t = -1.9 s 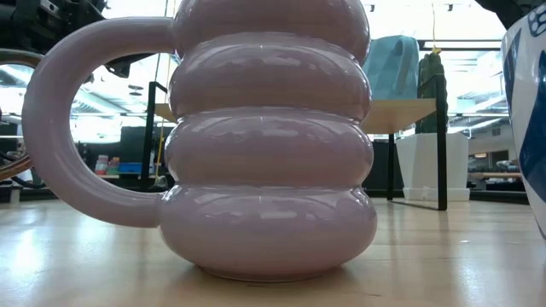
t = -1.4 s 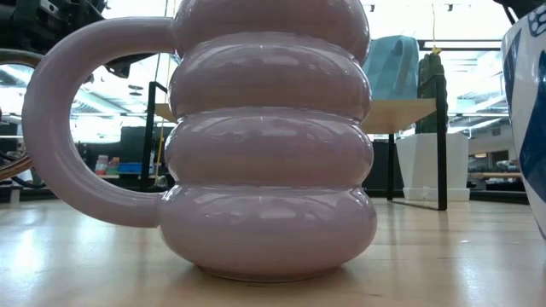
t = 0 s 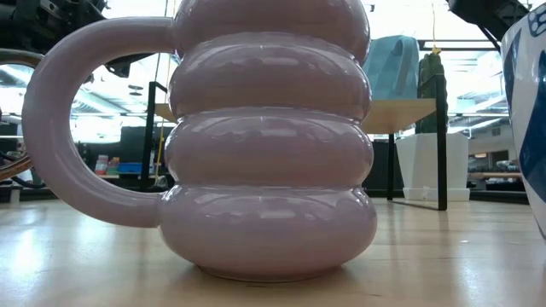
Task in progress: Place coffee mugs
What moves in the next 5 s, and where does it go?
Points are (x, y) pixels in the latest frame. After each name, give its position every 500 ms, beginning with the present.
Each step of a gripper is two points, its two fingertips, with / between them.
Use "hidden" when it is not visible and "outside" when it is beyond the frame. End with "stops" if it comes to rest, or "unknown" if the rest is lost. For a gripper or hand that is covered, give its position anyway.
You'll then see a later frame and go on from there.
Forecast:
left gripper: (184, 60)/(196, 43) (184, 60)/(196, 43) (185, 60)/(197, 43) (186, 60)/(198, 43) (146, 60)/(160, 22) (107, 42)/(127, 16) (87, 24)/(113, 20) outside outside outside outside

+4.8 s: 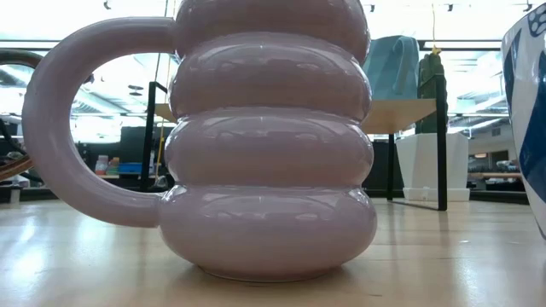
smooth lilac mug: hidden hidden (1, 107) (104, 30) hidden hidden hidden hidden hidden hidden hidden
left gripper: outside outside outside (46, 19)/(58, 7) (175, 21)/(187, 11) outside outside outside outside outside outside

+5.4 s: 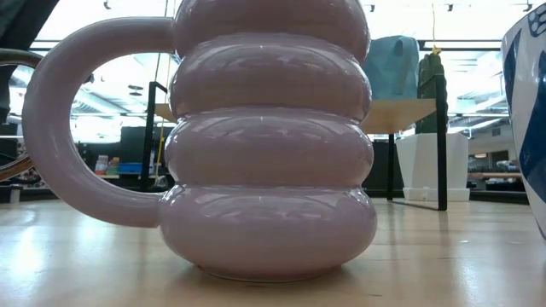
left gripper: outside outside outside (213, 47)/(239, 43) (190, 57)/(234, 48) (177, 64)/(231, 52) (179, 65)/(233, 53) (200, 54)/(244, 47) (213, 45)/(252, 41) stops

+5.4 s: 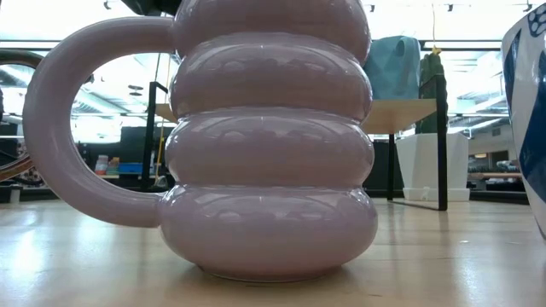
left gripper: (213, 43)/(252, 38) (213, 43)/(252, 38) (213, 43)/(252, 38) (213, 43)/(252, 38) (222, 45)/(260, 41) (267, 55)/(303, 53) (311, 66)/(345, 66) (310, 61)/(349, 61) (284, 50)/(326, 49) (236, 36)/(278, 33) (151, 23)/(186, 15)

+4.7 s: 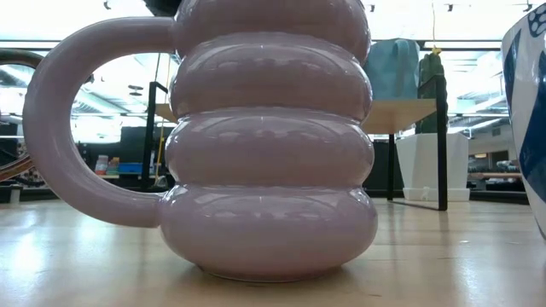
mug with gold handle: (7, 114) (7, 114) (7, 114) (7, 114) (7, 114) (7, 114) (7, 114) (7, 114) (7, 114) (7, 107) (7, 96)
left gripper: (213, 30)/(256, 26) (96, 17)/(124, 5) outside outside outside outside outside outside outside outside outside

